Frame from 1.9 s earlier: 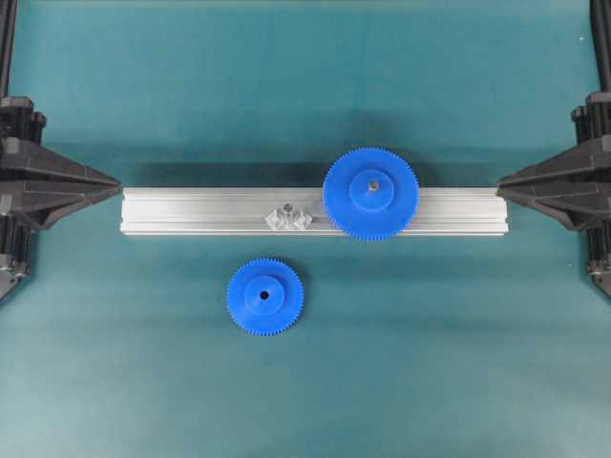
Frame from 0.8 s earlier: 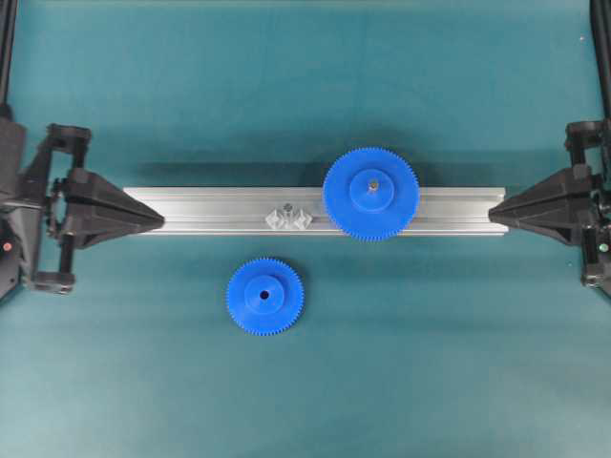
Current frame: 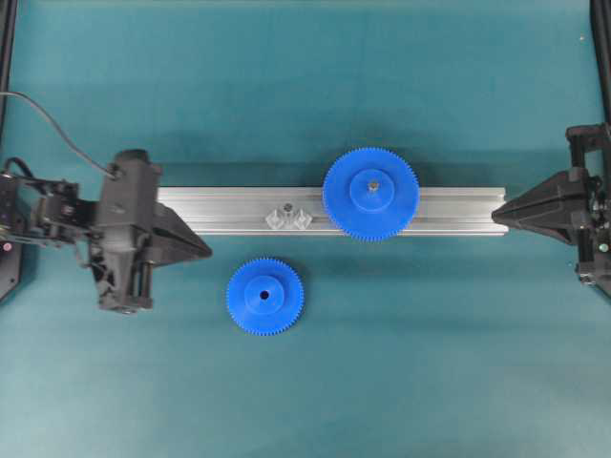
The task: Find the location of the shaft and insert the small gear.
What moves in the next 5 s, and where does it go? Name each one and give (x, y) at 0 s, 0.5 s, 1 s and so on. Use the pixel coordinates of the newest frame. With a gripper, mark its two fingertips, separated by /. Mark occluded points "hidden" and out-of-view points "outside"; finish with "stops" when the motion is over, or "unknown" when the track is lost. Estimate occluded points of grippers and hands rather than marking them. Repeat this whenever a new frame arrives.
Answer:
left gripper: (211, 250)/(211, 255) (238, 263)/(238, 268) (254, 272)/(254, 279) (262, 273)/(261, 293) (265, 270)/(263, 300) (267, 267)/(263, 307) (267, 266)/(263, 311) (267, 266)/(263, 312) stops

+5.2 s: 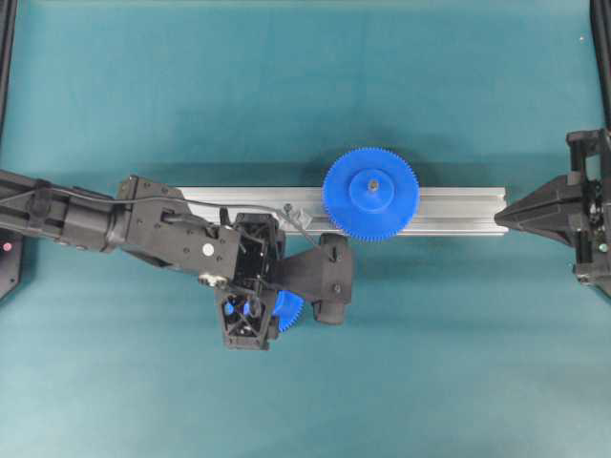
small blue gear: (265, 297) (265, 297) (265, 297) (269, 297) (269, 295) (268, 286) (280, 259) (289, 235) (289, 223) (290, 215) (291, 212)
left gripper: (266, 272)/(263, 317) (266, 274)/(263, 318) (266, 277)/(263, 315) (270, 278)/(266, 314) (270, 276)/(266, 313) (270, 266)/(265, 304) (281, 238)/(276, 276) (290, 212)/(286, 252) (290, 201)/(286, 240) (291, 193)/(287, 231) (292, 190)/(288, 228)

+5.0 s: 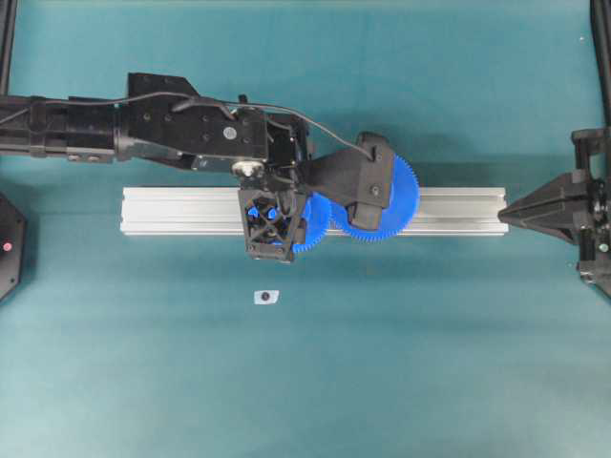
left gripper: (292, 190)/(288, 228) (292, 187)/(288, 225) (291, 185)/(288, 223) (291, 184)/(288, 222) (291, 183)/(288, 222) (291, 182)/(288, 222) (290, 181)/(288, 224) (289, 180)/(287, 225) (289, 180)/(286, 227) (278, 170)/(276, 219) (273, 166)/(270, 216)

